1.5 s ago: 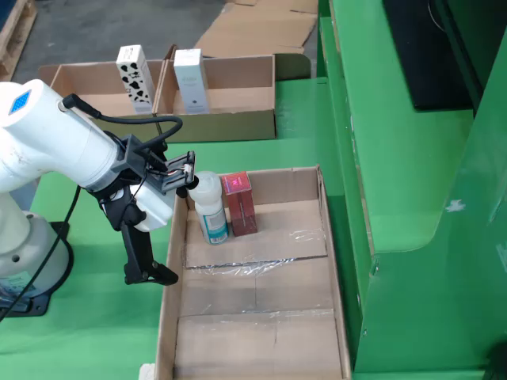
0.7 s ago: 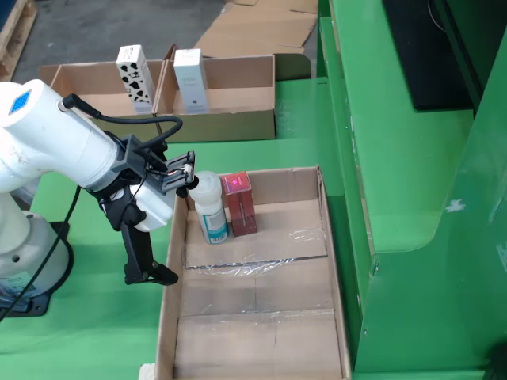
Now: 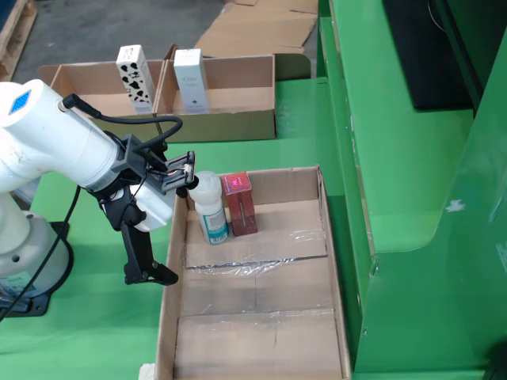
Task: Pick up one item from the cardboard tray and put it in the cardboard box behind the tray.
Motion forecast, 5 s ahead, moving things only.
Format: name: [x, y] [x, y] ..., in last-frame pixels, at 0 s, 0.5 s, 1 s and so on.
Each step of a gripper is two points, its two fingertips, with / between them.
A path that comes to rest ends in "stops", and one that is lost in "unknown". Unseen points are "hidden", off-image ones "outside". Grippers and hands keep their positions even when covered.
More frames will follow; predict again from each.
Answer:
robot's right gripper: [184, 206]/[175, 281] [184, 206]/[175, 281] [184, 206]/[175, 281] [184, 206]/[175, 281] [184, 205]/[176, 280] [180, 198]/[173, 268] [172, 176]/[167, 239] [172, 156]/[177, 213] [177, 152]/[185, 208] [183, 150]/[192, 205] [193, 150]/[202, 206]

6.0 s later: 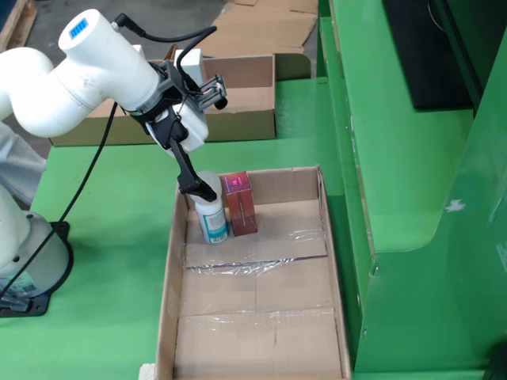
robot's right gripper: [205, 142]/[215, 199] [209, 147]/[219, 203] [211, 160]/[221, 218] [209, 173]/[217, 232] [206, 179]/[214, 238] [204, 181]/[212, 240] [205, 168]/[216, 223] [206, 163]/[219, 216] [208, 169]/[219, 225] [207, 174]/[218, 231] [207, 174]/[218, 231]

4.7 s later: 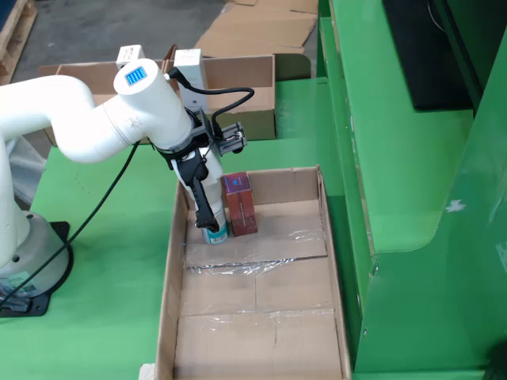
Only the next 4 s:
white bottle with teal label: [209, 207] [209, 207] [209, 207] [209, 207] [210, 207] [210, 207] [210, 207] [208, 201] [203, 185]
robot's right gripper: [207, 174]/[218, 231] [207, 174]/[218, 231] [208, 177]/[218, 230] [213, 189]/[220, 226] [216, 197]/[220, 219] [216, 197]/[220, 219] [216, 197]/[220, 219] [215, 195]/[220, 217] [211, 167]/[216, 190]

